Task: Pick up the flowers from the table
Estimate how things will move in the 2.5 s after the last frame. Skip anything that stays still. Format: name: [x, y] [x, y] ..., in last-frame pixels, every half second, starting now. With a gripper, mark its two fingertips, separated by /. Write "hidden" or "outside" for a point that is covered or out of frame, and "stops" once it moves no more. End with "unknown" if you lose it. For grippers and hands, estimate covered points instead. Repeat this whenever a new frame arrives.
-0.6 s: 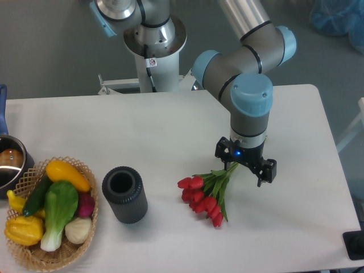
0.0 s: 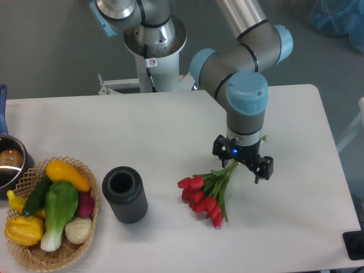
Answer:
red tulip bouquet: [216, 185] [216, 185] [216, 185] [215, 185] [217, 181] [221, 178]
gripper: [257, 181]/[227, 166] [234, 172]/[207, 157] [231, 181]/[205, 166] [226, 189]/[202, 172] [212, 181]/[212, 181] [228, 174]/[228, 174]

